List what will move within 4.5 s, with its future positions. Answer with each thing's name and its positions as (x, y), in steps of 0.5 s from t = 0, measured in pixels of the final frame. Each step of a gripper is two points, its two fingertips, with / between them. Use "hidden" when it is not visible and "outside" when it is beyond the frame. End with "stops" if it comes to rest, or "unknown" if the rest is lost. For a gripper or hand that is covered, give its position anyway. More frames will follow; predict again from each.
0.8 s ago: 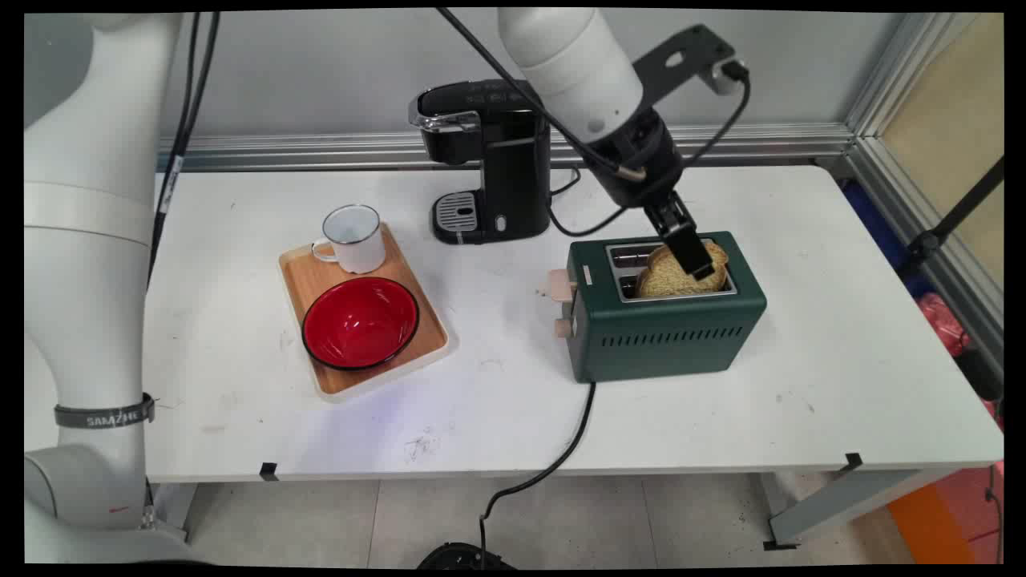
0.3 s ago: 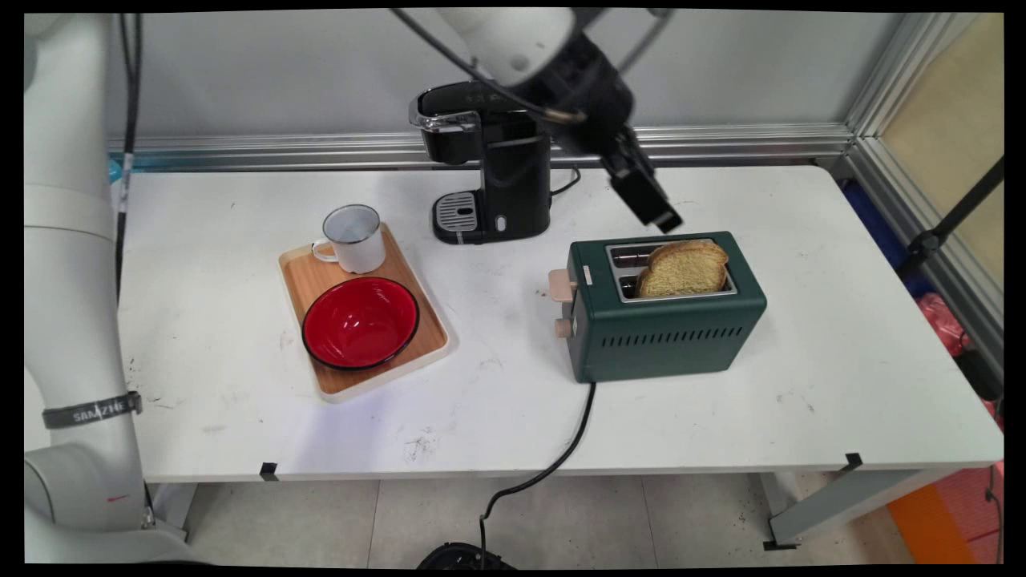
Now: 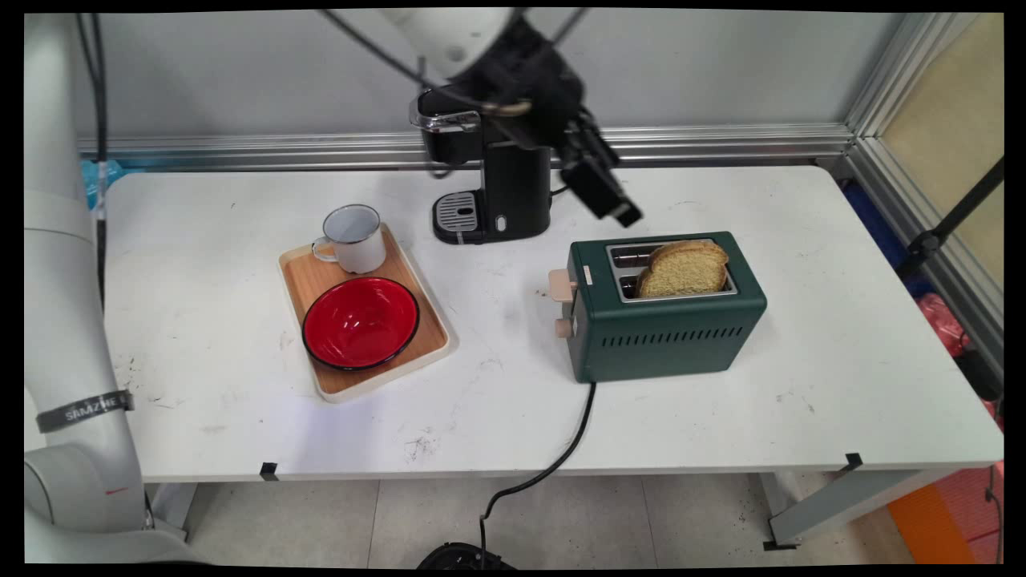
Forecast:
slice of bread: (681, 276) (681, 276) (681, 276) (681, 276) (681, 276) (681, 276) (681, 279) (679, 289) (678, 297) (678, 303)
beige toaster lever: (559, 285) (559, 285) (559, 285) (559, 285) (559, 285) (559, 286) (559, 290) (559, 300) (559, 308) (559, 313)
black robot gripper: (632, 220)/(627, 207) (544, 230)/(544, 223) (543, 243)/(544, 237) (548, 256)/(549, 250) (555, 268)/(557, 261) (567, 275)/(568, 269) (569, 288)/(570, 282) (566, 296)/(568, 290) (563, 304)/(566, 297) (563, 308)/(566, 301)

